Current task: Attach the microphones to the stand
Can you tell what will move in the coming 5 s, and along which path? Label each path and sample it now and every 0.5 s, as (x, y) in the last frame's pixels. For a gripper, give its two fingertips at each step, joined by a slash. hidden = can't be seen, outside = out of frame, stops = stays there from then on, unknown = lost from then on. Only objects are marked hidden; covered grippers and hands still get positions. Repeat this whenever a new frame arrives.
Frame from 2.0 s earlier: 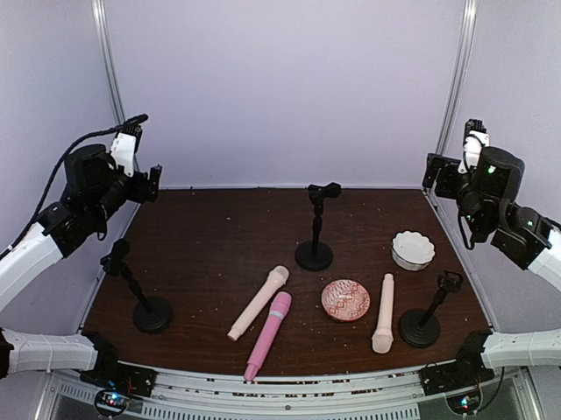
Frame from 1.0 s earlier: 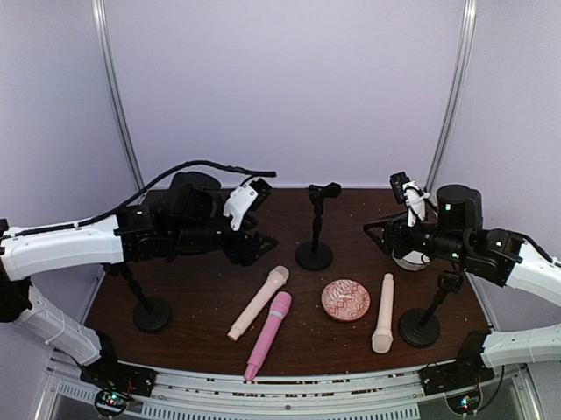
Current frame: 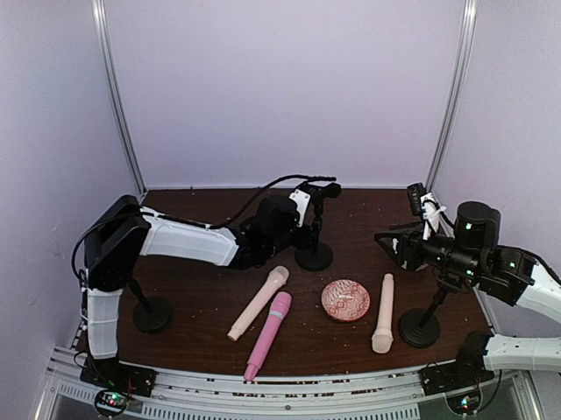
black microphone stand: (316, 228) (318, 225) (316, 221) (301, 216) (286, 192) (280, 208) (283, 205) (294, 192) (294, 166) (280, 178) (281, 178)
robot's left gripper: (296, 213)/(319, 224) (302, 203)/(324, 214) (312, 195)/(322, 199) (306, 186)/(311, 189) (283, 154)/(286, 157) (276, 169)/(278, 172) (276, 166)/(278, 168) (256, 157)/(269, 167) (271, 178)/(284, 191) (279, 186)/(287, 195) (283, 190)/(285, 193)
robot's right gripper: (375, 237)/(388, 230) (374, 240)/(387, 232) (371, 239)/(385, 232) (367, 239)/(380, 232) (321, 216)/(334, 206) (276, 202)/(289, 190) (275, 205)/(280, 200) (288, 188)/(294, 184) (290, 158)/(298, 157) (275, 169)/(283, 167) (274, 169)/(280, 167)

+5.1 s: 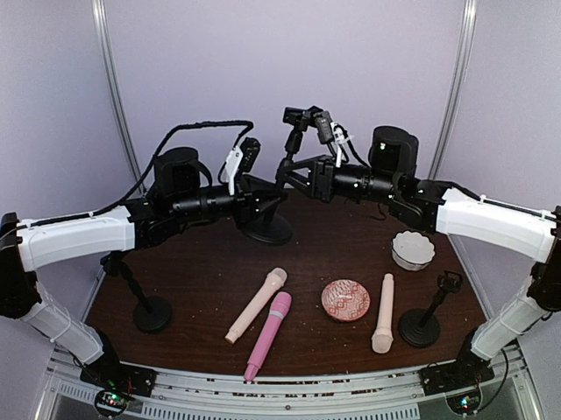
black microphone stand: (281, 178) (281, 180) (278, 181) (275, 182) (278, 183) (281, 183) (281, 184) (282, 187) (278, 188) (271, 186) (268, 186)
robot's left gripper: (284, 192)/(286, 195) (284, 196)/(286, 199) (276, 195)/(279, 198) (277, 195)/(281, 198) (276, 195)/(283, 202) (284, 189)/(295, 203) (289, 197)/(292, 201) (291, 199)/(294, 203) (284, 200)/(287, 203) (277, 196)/(281, 200) (277, 197)/(280, 200)
robot's right gripper: (281, 170)/(287, 167) (283, 165)/(300, 159) (277, 176)/(300, 174) (276, 172)/(287, 170) (275, 173)/(283, 171) (284, 176)/(292, 173) (278, 176)/(285, 174) (288, 175)/(293, 171) (284, 168)/(300, 160) (272, 171)/(293, 168) (272, 173)/(275, 173)

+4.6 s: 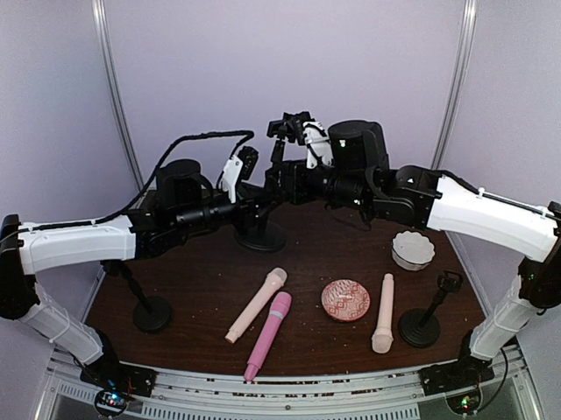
black microphone stand: (271, 186) (267, 186) (274, 191) (276, 192) (281, 192) (287, 182) (291, 177) (288, 178) (281, 178) stops
robot's left gripper: (277, 196)/(281, 199) (275, 197)/(279, 200) (287, 206)/(288, 211) (287, 203)/(288, 208) (280, 189)/(291, 204) (284, 189)/(295, 204) (291, 199)/(293, 203) (296, 210)/(298, 215) (282, 202)/(285, 207) stops
robot's right gripper: (269, 173)/(290, 170) (272, 174)/(275, 173) (282, 188)/(290, 179) (270, 183)/(277, 179) (276, 188)/(281, 185) (281, 172)/(287, 169) (283, 166)/(289, 163) (294, 173)/(299, 160) (277, 178)/(295, 172) (278, 174)/(296, 171) (279, 170)/(286, 169)

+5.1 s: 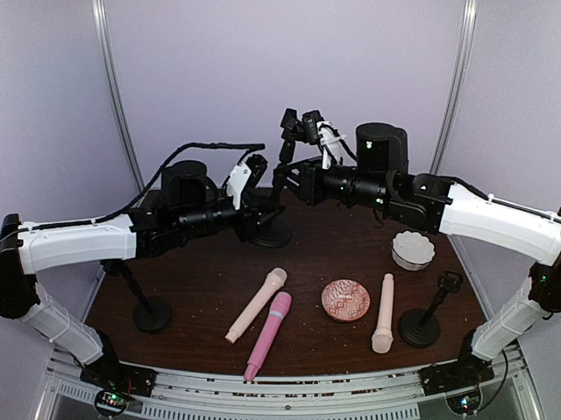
black microphone stand: (279, 180) (277, 182) (282, 181) (293, 197) (293, 197) (292, 194) (295, 201) (303, 194) (305, 190) (304, 187) (308, 185)
robot's left gripper: (280, 204)/(284, 208) (283, 210)/(284, 214) (284, 201)/(287, 204) (296, 225)/(298, 227) (293, 229)/(297, 230) (291, 228)/(295, 229) (292, 239)/(296, 240) (303, 233)/(306, 234) (301, 227)/(304, 227) (299, 227)/(302, 227) (310, 227)/(312, 227)
robot's right gripper: (278, 171)/(285, 169) (290, 180)/(296, 171) (305, 175)/(314, 165) (291, 178)/(301, 176) (303, 143)/(306, 145) (300, 141)/(304, 143) (315, 155)/(328, 160) (299, 184)/(309, 188) (291, 192)/(298, 195) (312, 192)/(318, 193) (302, 187)/(310, 189)

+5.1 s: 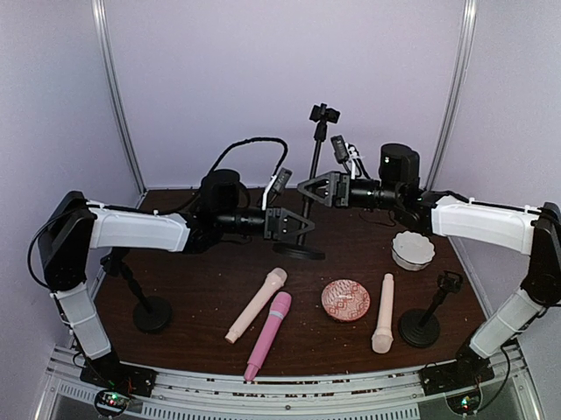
robot's left gripper: (312, 226)/(313, 226) (314, 230)/(315, 231) (308, 223)/(309, 224) (311, 223)/(311, 224) (310, 225)/(311, 226) (299, 233)/(301, 234) (299, 224)/(301, 226) (307, 222)/(308, 224) (307, 222)/(308, 224) (307, 221)/(308, 222) (283, 198)/(300, 206)
robot's right gripper: (299, 187)/(307, 189) (308, 193)/(314, 196) (321, 196)/(325, 197) (311, 180)/(312, 181) (309, 183)/(309, 183) (301, 195)/(306, 197) (318, 180)/(327, 183) (304, 194)/(305, 194) (303, 192)/(304, 192) (302, 188)/(303, 188) (309, 204)/(314, 202)

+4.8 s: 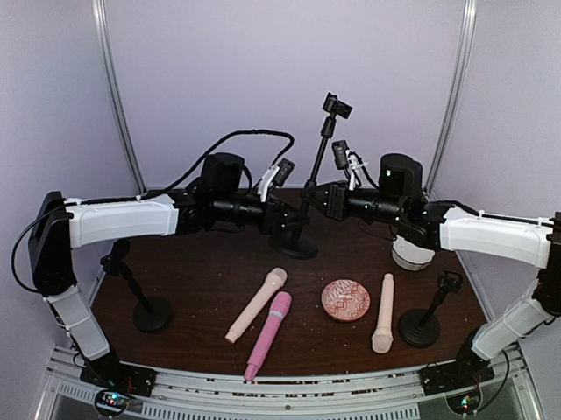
black microphone stand: (312, 180) (310, 192) (308, 204) (310, 211) stops
pale peach microphone: (257, 304) (257, 304) (257, 304) (257, 304) (257, 304) (257, 304) (257, 304) (257, 304) (257, 304) (241, 300) (250, 213)
robot's left gripper: (302, 217)/(308, 221) (275, 186)/(293, 195) (277, 188)/(294, 197) (278, 189)/(295, 198) (272, 194)/(291, 202) (260, 218)/(276, 225) (241, 281)/(259, 294) (244, 293)/(261, 306) (243, 303)/(259, 315) (233, 302)/(243, 310) (244, 222)/(254, 229)
robot's right gripper: (303, 192)/(308, 191) (308, 212)/(315, 209) (302, 215)/(309, 212) (302, 206)/(318, 200) (313, 227)/(333, 217) (318, 242)/(337, 230) (332, 265)/(349, 252) (338, 266)/(354, 255) (347, 267)/(362, 255) (346, 269)/(359, 259) (337, 250)/(350, 238)

